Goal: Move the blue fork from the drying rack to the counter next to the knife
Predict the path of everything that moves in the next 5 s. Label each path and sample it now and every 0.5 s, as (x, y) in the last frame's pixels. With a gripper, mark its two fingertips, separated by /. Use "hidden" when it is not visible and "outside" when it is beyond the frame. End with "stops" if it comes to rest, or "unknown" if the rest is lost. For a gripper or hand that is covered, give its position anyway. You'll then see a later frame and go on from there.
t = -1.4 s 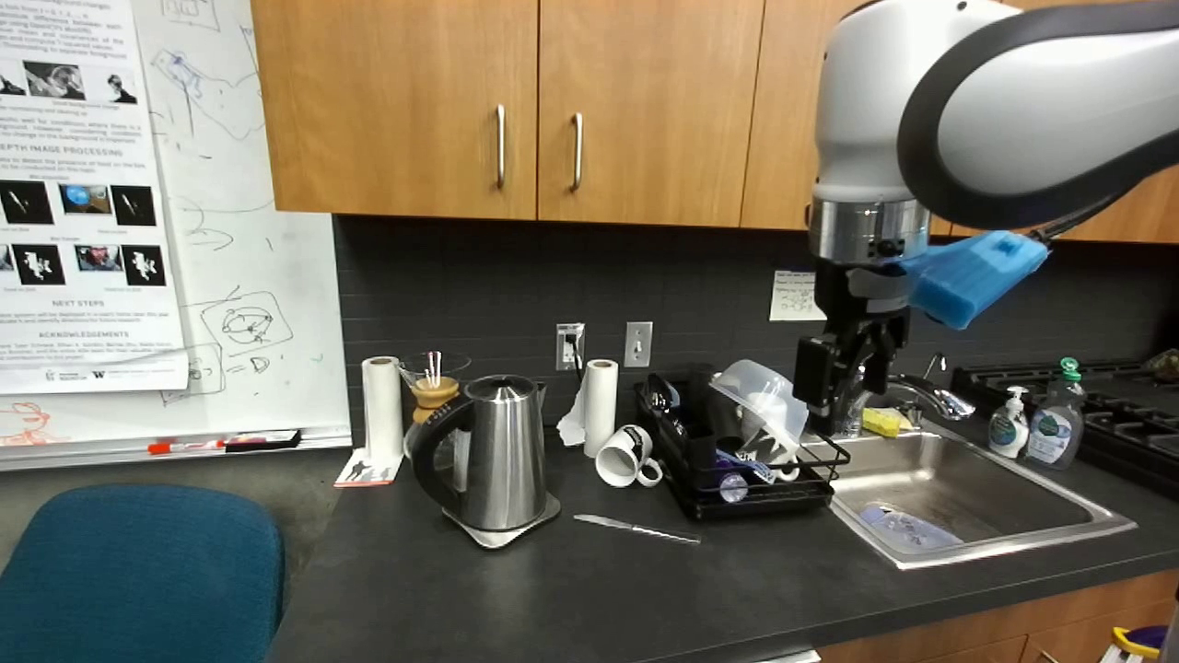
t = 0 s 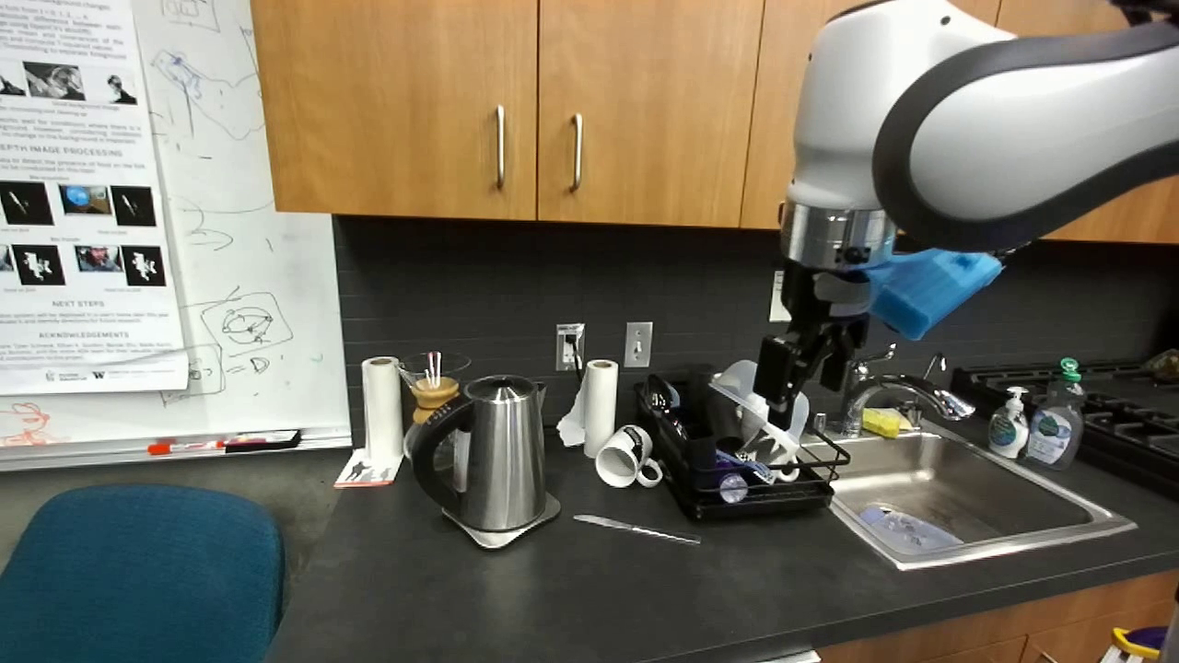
gripper: (826, 391)/(779, 426) (797, 406)/(756, 446) (775, 357)/(743, 394) (742, 368)/(714, 400) (740, 403)/(712, 435) (776, 409)/(747, 439) (757, 432)/(726, 461) (751, 450)/(721, 480) (750, 467)/(725, 499) (759, 444)/(737, 477) (761, 405)/(738, 438)

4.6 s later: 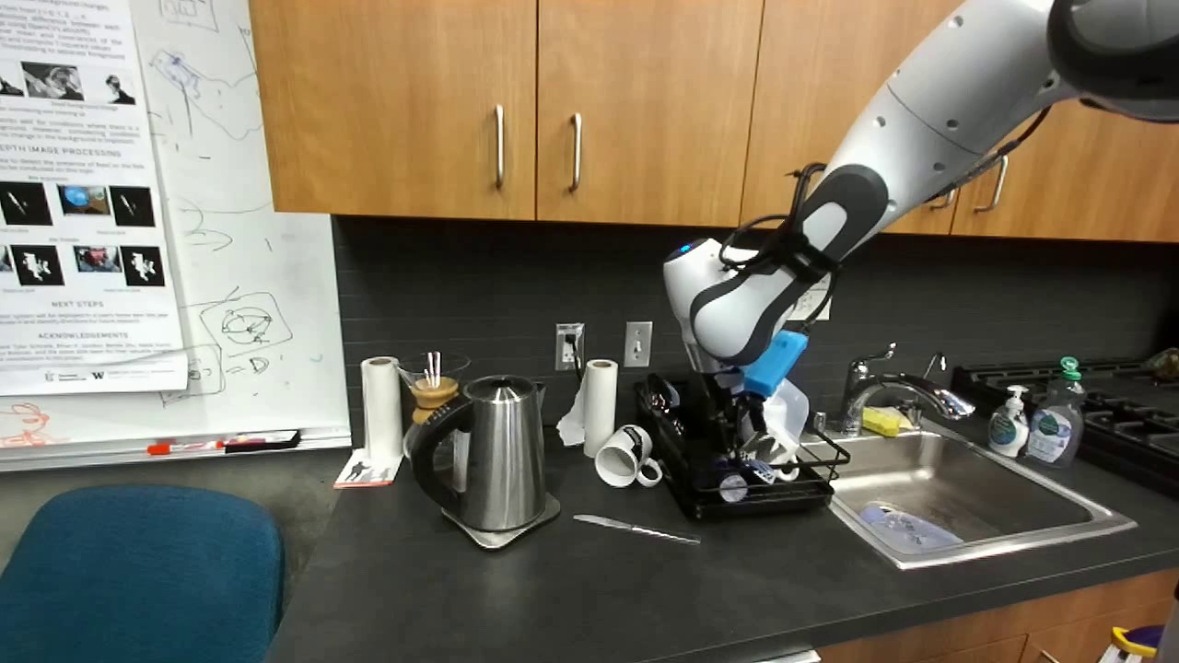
gripper: (761, 434)/(739, 468) (761, 404)/(738, 436) (746, 419)/(720, 450) (752, 430)/(727, 462) (767, 438)/(743, 471) (767, 464)/(745, 498) (764, 465)/(751, 484) (763, 465)/(755, 477) (761, 444)/(753, 455) (757, 386)/(748, 397) (761, 385)/(747, 402)

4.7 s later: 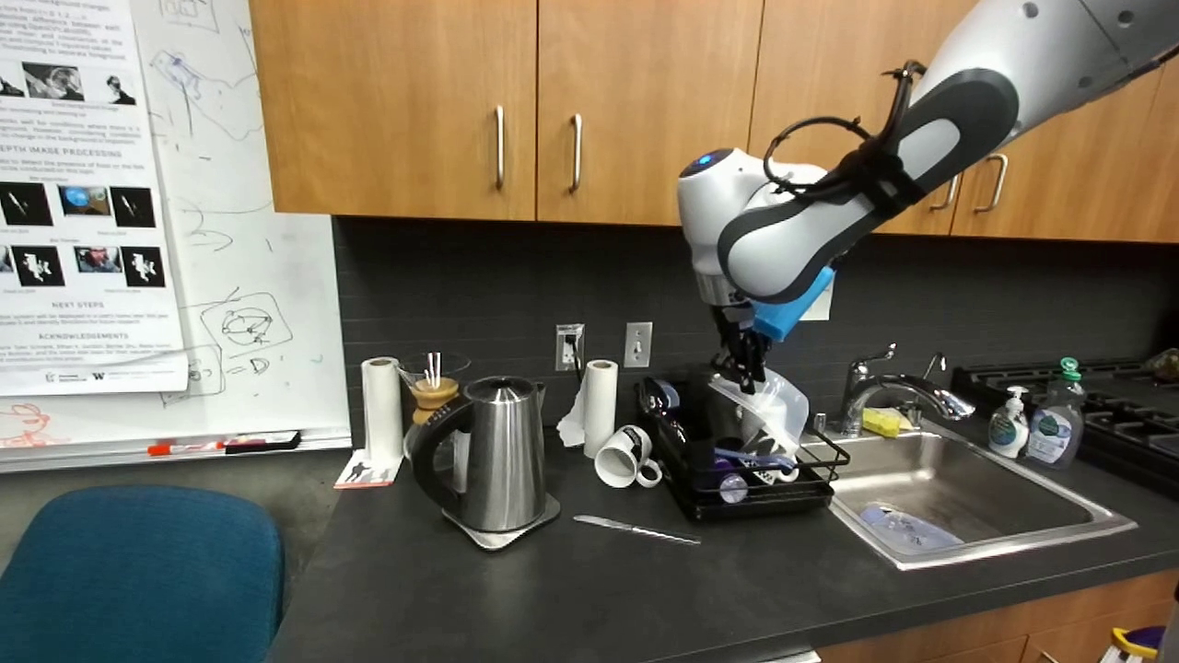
gripper: (759, 381)/(750, 393) (767, 387)/(749, 411) (786, 388)/(761, 427) (762, 411)/(741, 448) (744, 428)/(724, 465) (740, 429)/(721, 463) (726, 443)/(719, 456) (716, 437)/(697, 460) (711, 406)/(683, 435) (712, 409)/(684, 438) (724, 413)/(698, 445)

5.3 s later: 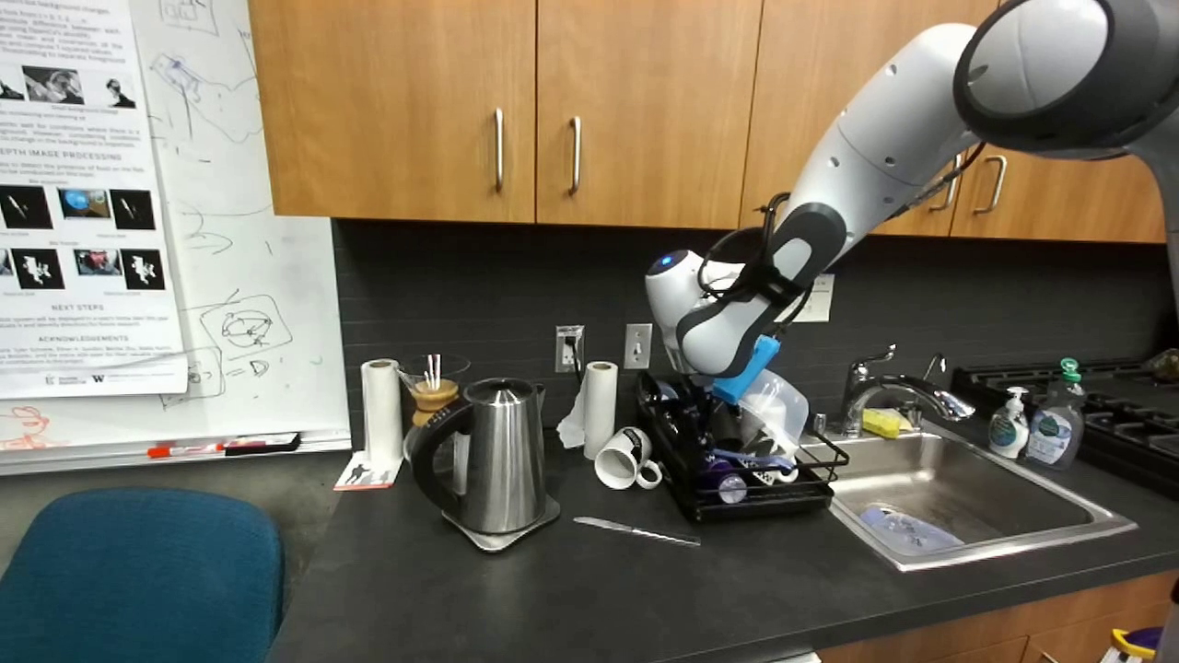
blue plastic fork: (750, 459) (751, 460) (752, 460) (753, 460) (752, 459) (749, 452) (746, 448) (756, 434) (767, 460) (771, 458) (764, 427)
gripper: (736, 414)/(711, 446) (739, 432)/(713, 464) (743, 450)/(717, 482) (738, 453)/(722, 473) (738, 451)/(729, 462) (734, 450)/(732, 452) (735, 447)/(734, 448) (744, 432)/(742, 433) (756, 461)/(754, 463) (764, 459)/(762, 461) (760, 422)/(758, 423)

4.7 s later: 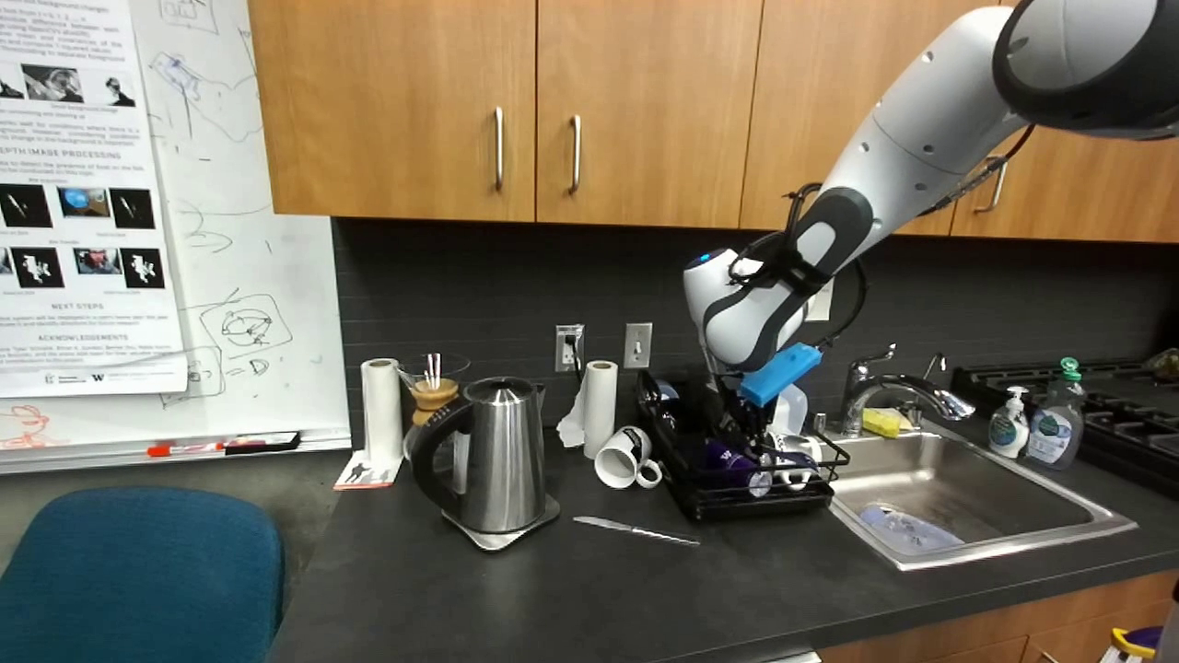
blue plastic fork: (770, 451) (761, 414) (718, 396) (680, 412) (666, 435) (658, 459) (649, 480) (637, 493) (627, 517) (625, 536) (625, 541)
gripper: (763, 451)/(761, 453) (755, 409)/(753, 410) (702, 387)/(700, 388) (658, 400)/(656, 401) (637, 448)/(636, 450) (636, 473)/(635, 475) (629, 481)/(628, 483) (617, 491)/(616, 493) (609, 515)/(608, 517) (609, 516)/(601, 525) (628, 495)/(605, 520)

